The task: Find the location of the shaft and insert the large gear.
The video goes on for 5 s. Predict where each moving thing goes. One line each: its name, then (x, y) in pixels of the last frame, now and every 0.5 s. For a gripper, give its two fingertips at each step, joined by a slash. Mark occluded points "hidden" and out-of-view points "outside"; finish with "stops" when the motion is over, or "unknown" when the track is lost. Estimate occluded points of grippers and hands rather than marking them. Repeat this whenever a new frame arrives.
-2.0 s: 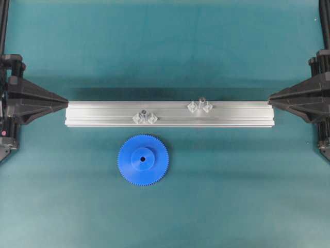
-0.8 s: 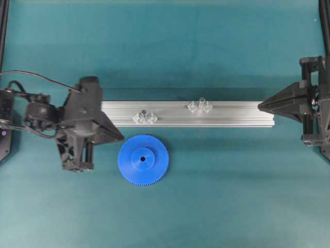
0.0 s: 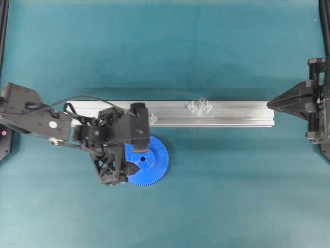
large blue gear: (143, 160) (143, 160) (143, 160) (143, 160) (143, 160) (143, 160) (143, 160) (143, 160) (143, 160) (143, 160) (161, 145)
left gripper: (140, 146)/(140, 169) (144, 147)/(144, 171) (144, 148)/(144, 171) (145, 148)/(145, 172) (147, 148)/(147, 172) (147, 148)/(147, 172) (147, 148)/(147, 172) (146, 148)/(146, 172) (146, 148)/(146, 172) (146, 148)/(146, 171) (162, 134)/(162, 157)
right gripper: (267, 103)/(267, 106) (268, 103)/(268, 106) (269, 103)/(269, 106) (269, 103)/(269, 106) (270, 103)/(270, 106) (270, 103)/(270, 106) (271, 103)/(271, 106) (272, 104)/(272, 107) (272, 104)/(272, 107) stops

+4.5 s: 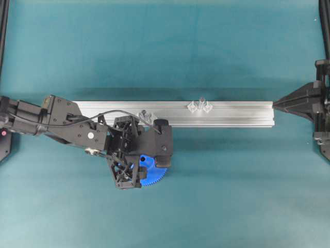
large blue gear: (143, 160) (161, 146) (178, 131) (194, 118) (201, 111) (208, 103) (204, 100) stops
left gripper: (146, 148)/(146, 172) (162, 134)/(162, 157) (179, 120)/(178, 143) (193, 107)/(192, 130) (202, 99)/(201, 123) (210, 92)/(209, 116) (207, 88)/(206, 112) stops
right gripper: (272, 104)/(272, 107) (274, 103)/(274, 106) (277, 102)/(277, 105) (279, 102)/(279, 105) (280, 102)/(280, 105) stops

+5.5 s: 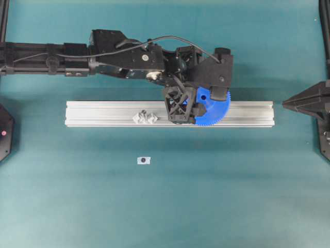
left gripper: (206, 86)/(206, 110) (205, 86)/(204, 109) (205, 86)/(204, 109) (206, 86)/(205, 108) (206, 85)/(206, 107) (207, 85)/(207, 111) (207, 81)/(208, 112) (200, 79)/(201, 111) (186, 80)/(188, 113) (174, 81)/(176, 113) (162, 82)/(163, 113)

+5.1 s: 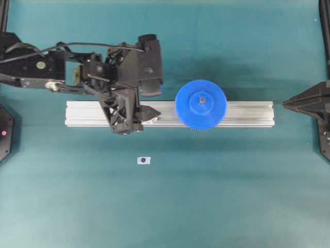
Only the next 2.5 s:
left gripper: (159, 82)/(161, 113) (156, 85)/(158, 115) (153, 87)/(155, 117) (150, 90)/(153, 119) stops

